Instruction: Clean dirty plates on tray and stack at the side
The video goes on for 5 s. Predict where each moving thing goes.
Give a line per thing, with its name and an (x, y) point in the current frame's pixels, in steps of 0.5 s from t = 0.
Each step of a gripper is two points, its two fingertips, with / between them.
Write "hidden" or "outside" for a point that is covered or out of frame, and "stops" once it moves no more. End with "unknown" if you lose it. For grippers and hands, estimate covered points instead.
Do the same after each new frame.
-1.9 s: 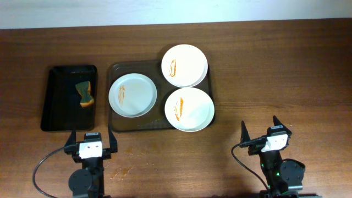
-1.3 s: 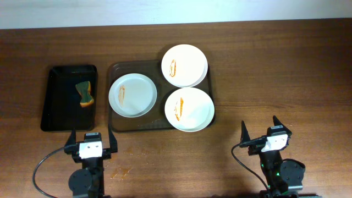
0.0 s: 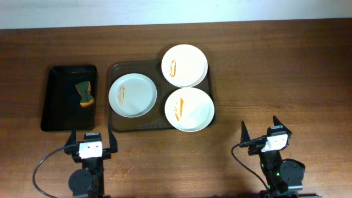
robot's left gripper: (76, 128)/(108, 124) (78, 127)/(109, 124) (85, 118)/(118, 121) (82, 81)/(115, 88) (88, 53)/(115, 57) (64, 67)/(93, 62) (61, 86)/(87, 77) (68, 93)/(92, 87) (68, 93)/(92, 86) (73, 91)/(89, 87) (88, 93)/(93, 92)
robot's right gripper: (243, 121)/(272, 117) (243, 121)/(272, 116) (244, 118)/(275, 109) (233, 90)/(261, 77) (188, 63)/(210, 57) (151, 75)/(173, 72) (143, 77)/(155, 75) (150, 86)/(157, 86) (151, 92)/(155, 92) stops

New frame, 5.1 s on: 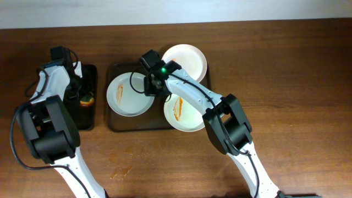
green and yellow sponge: (86, 95) (92, 79) (121, 95) (122, 89) (124, 100) (118, 101) (123, 93) (119, 75) (115, 57) (112, 48) (111, 54)
pale blue plate: (130, 94) (131, 96) (131, 96) (132, 91) (132, 98) (131, 99) (131, 98) (131, 98) (132, 99) (136, 92) (146, 74)
robot's left gripper: (91, 92)/(91, 92) (96, 77)/(96, 77) (126, 93)/(126, 93) (124, 87)/(124, 87) (128, 98)/(128, 98) (121, 96)/(121, 96) (132, 87)/(132, 87) (126, 98)/(126, 98) (126, 89)/(126, 89) (113, 48)/(113, 48) (114, 56)/(114, 56)
robot's right gripper: (153, 92)/(153, 92) (153, 93)/(154, 93) (154, 93)/(154, 93) (154, 92)/(154, 92) (154, 93)/(154, 93) (153, 93)/(153, 93) (153, 93)/(153, 93) (153, 94)/(153, 94) (153, 96)/(153, 96) (165, 81)/(165, 81) (171, 64)/(171, 64)

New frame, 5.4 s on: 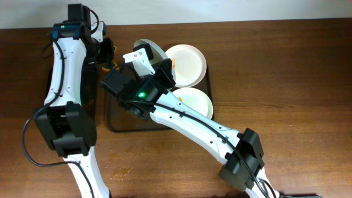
pale blue plate: (154, 59) (177, 68) (250, 75) (249, 81) stops
pale green plate: (188, 109) (188, 109) (188, 109) (188, 109) (188, 109) (188, 109) (188, 109) (189, 109) (170, 104) (153, 103) (143, 107)
robot's right gripper: (170, 61)/(170, 61) (203, 62)/(203, 62) (274, 81)/(274, 81) (253, 73)/(270, 79) (208, 96)/(221, 98) (205, 107)/(215, 108) (206, 110)/(213, 110) (211, 115)/(214, 115) (194, 114)/(194, 114) (170, 106)/(170, 106) (166, 108)/(167, 108)

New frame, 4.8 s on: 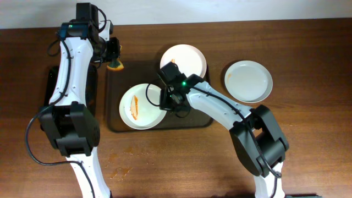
green and yellow sponge: (115, 59) (115, 59) (115, 62) (120, 75) (129, 92) (130, 97) (130, 99) (131, 97) (130, 93) (122, 88) (123, 93)
pale green plate: (143, 106) (143, 107) (139, 100) (136, 93) (137, 90) (137, 95) (134, 101) (133, 100) (133, 96) stops
robot's left gripper: (119, 55)/(119, 55) (119, 55)/(119, 55) (119, 56)/(119, 56) (126, 89)/(126, 89) (134, 90)/(134, 90) (137, 96)/(137, 96) (139, 88)/(139, 88) (141, 100)/(141, 100) (129, 97)/(129, 97) (125, 86)/(125, 86) (140, 86)/(140, 86)
robot's right gripper: (166, 106)/(166, 106) (160, 106)/(170, 107) (160, 101)/(160, 101) (158, 96)/(158, 96) (158, 95)/(158, 95) (159, 96)/(159, 96) (157, 97)/(157, 97) stops

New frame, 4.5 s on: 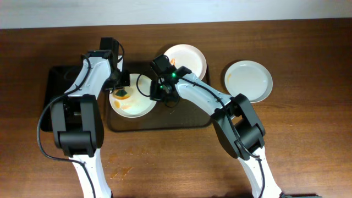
green and yellow sponge: (122, 88) (123, 93) (126, 94) (131, 94) (126, 99) (122, 100) (138, 95) (128, 98) (127, 100) (129, 96) (129, 99)
robot's left gripper: (125, 86)/(125, 86) (140, 86)/(140, 86) (131, 99)/(131, 99) (124, 97)/(124, 97) (140, 91)/(140, 91) (123, 103)/(123, 103) (147, 99)/(147, 99) (131, 88)/(131, 88) (130, 105)/(130, 105) (146, 90)/(146, 90) (120, 110)/(120, 110)

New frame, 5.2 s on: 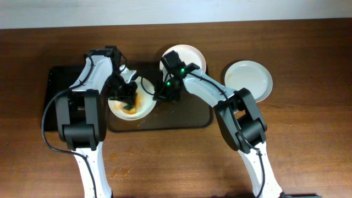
green and yellow sponge: (130, 102) (135, 91) (113, 100) (113, 71) (112, 53) (113, 54) (113, 54) (113, 54) (114, 54) (117, 54) (118, 53)
pale green plate: (132, 98) (132, 96) (129, 104) (136, 102) (147, 94) (165, 76) (177, 74) (213, 76) (257, 74) (252, 78) (249, 80)
robot's left gripper: (136, 104)/(136, 104) (134, 91)/(134, 91) (116, 110)/(116, 110) (142, 64)/(142, 64) (118, 51)/(118, 51) (117, 51)/(117, 51) (118, 51)/(118, 51) (118, 51)/(118, 51) (118, 51)/(118, 51) (119, 51)/(119, 51) (123, 51)/(123, 51)
robot's right gripper: (154, 100)/(154, 100) (153, 100)/(153, 100) (151, 102)/(151, 102) (155, 99)/(155, 99) (180, 87)/(181, 87) (194, 77)/(194, 77) (191, 76)/(191, 76) (241, 69)/(241, 69) (272, 86)/(274, 87) (225, 58)/(235, 62) (197, 78)/(202, 80)

